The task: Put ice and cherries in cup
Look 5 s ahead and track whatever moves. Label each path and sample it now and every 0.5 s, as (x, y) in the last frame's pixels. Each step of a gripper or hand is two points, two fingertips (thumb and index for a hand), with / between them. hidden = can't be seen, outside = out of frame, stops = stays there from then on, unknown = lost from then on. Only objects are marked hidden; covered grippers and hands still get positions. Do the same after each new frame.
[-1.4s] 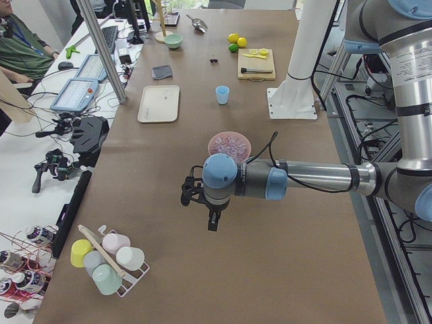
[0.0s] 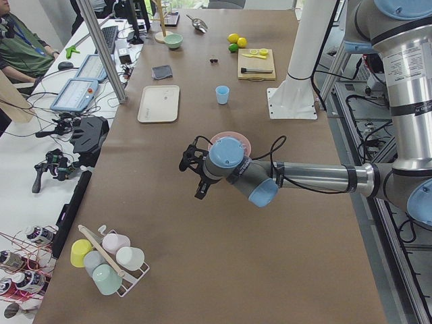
human hand on the left: (36, 80)/(37, 83) (35, 76)/(34, 81) (33, 73)/(31, 79) (46, 68)/(45, 71) (62, 63)/(65, 61) (65, 67)/(72, 64) (67, 67)/(73, 63) stops
robot's left gripper: (200, 191)/(209, 170) (206, 177)/(212, 157) (208, 158)/(211, 141) (220, 147)/(221, 132) (233, 147)/(233, 133) (238, 149)/(236, 135) (242, 154)/(239, 140) (244, 153)/(242, 138) (243, 152)/(241, 137) (240, 152)/(239, 137) (238, 153)/(237, 138)

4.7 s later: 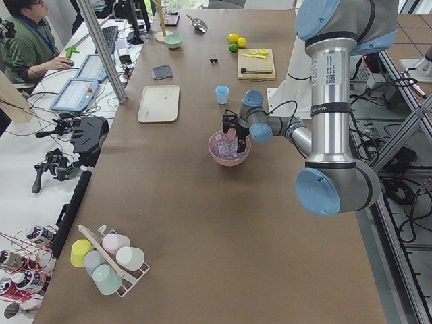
human hand on the right: outside outside outside outside (105, 32)/(113, 32) (104, 32)/(113, 32) (104, 32)/(112, 32) (101, 33)/(109, 34) (92, 35)/(99, 38) (87, 38)/(93, 42) (90, 41)/(95, 46)
robot's left gripper: (238, 152)/(237, 137) (238, 153)/(237, 139) (237, 152)/(237, 143) (237, 152)/(238, 144) (235, 149)/(235, 144) (232, 146)/(232, 145) (229, 142)/(229, 142) (223, 149)/(224, 137) (222, 150)/(223, 136) (224, 144)/(225, 129) (220, 154)/(222, 141)

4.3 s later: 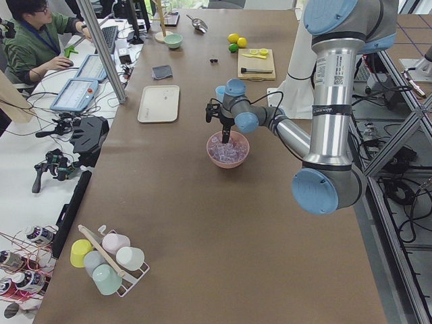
clear ice cube: (222, 156) (222, 156) (222, 156) (222, 156) (222, 156) (222, 155) (222, 154) (222, 153) (222, 147) (220, 130) (219, 114)
robot's left gripper: (224, 143)/(225, 129) (221, 152)/(223, 138) (219, 156)/(221, 142) (219, 157)/(222, 144) (219, 158)/(222, 145) (221, 158)/(224, 146) (222, 157)/(224, 149) (222, 154)/(223, 150) (222, 149)/(223, 145) (219, 135)/(220, 131) (215, 106)/(215, 101)

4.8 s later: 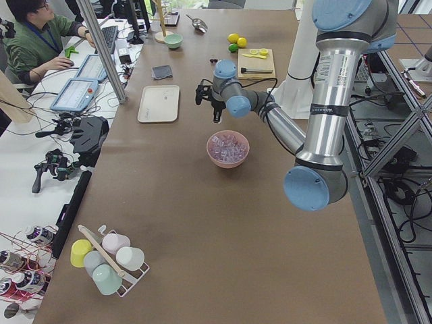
clear ice cube: (219, 122) (220, 106) (222, 91) (223, 88) hidden hidden hidden hidden hidden hidden hidden
human hand on the right: (90, 41)/(95, 46) (90, 41)/(95, 46) (90, 41)/(95, 46) (90, 41)/(95, 46) (90, 41)/(95, 46) (82, 36)/(85, 38) (69, 26)/(67, 22) (44, 31)/(42, 29) (18, 39)/(15, 40) (9, 44)/(7, 46) (12, 47)/(10, 50)
robot's left gripper: (216, 122)/(217, 117) (215, 95)/(215, 91) (220, 88)/(219, 84) (225, 88)/(224, 85) (224, 88)/(223, 84) (224, 91)/(223, 80) (225, 99)/(226, 86) (226, 119)/(229, 108) (219, 129)/(227, 119) (206, 136)/(217, 127) (208, 143)/(219, 134)

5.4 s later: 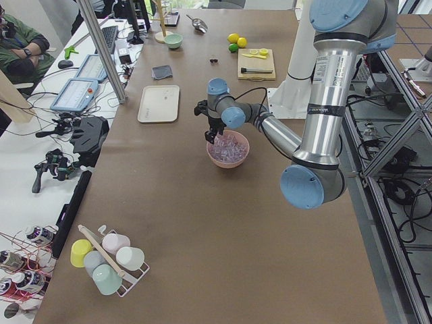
clear ice cube: (215, 140) (214, 140) (214, 140) (213, 139) (211, 135) (210, 131) (213, 107) (219, 97) (224, 90) (224, 90) hidden
human hand on the right: (13, 50)/(13, 54) (13, 50)/(13, 54) (13, 50)/(13, 55) (12, 44)/(11, 47) (9, 29)/(6, 31) (5, 15)/(1, 15) (2, 13)/(1, 9) (5, 8)/(3, 4) (7, 6)/(4, 2) (3, 18)/(0, 15) (3, 18)/(0, 15)
robot's left gripper: (213, 143)/(221, 135) (214, 143)/(220, 136) (214, 144)/(220, 137) (213, 142)/(219, 136) (215, 141)/(218, 138) (214, 134)/(217, 130) (214, 108)/(215, 104) (220, 93)/(220, 89) (224, 90)/(223, 86) (225, 87)/(224, 82) (225, 97)/(225, 84)

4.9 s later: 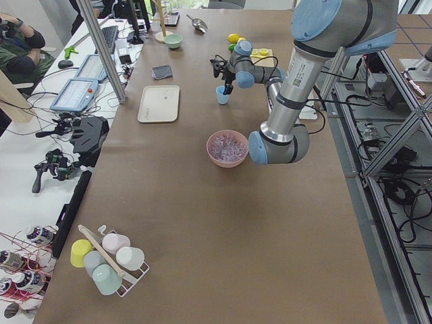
clear ice cube: (235, 152) (235, 152) (235, 152) (235, 152) (235, 152) (235, 152) (235, 152) (235, 152) (231, 147) (226, 138) (221, 120)
robot's left gripper: (224, 94)/(223, 82) (229, 109)/(232, 97) (234, 131)/(239, 120) (235, 148)/(241, 136) (234, 152)/(239, 140) (235, 156)/(240, 143) (234, 156)/(239, 145) (235, 153)/(237, 149) (234, 151)/(235, 147) (226, 142)/(228, 138) (220, 126)/(222, 122)

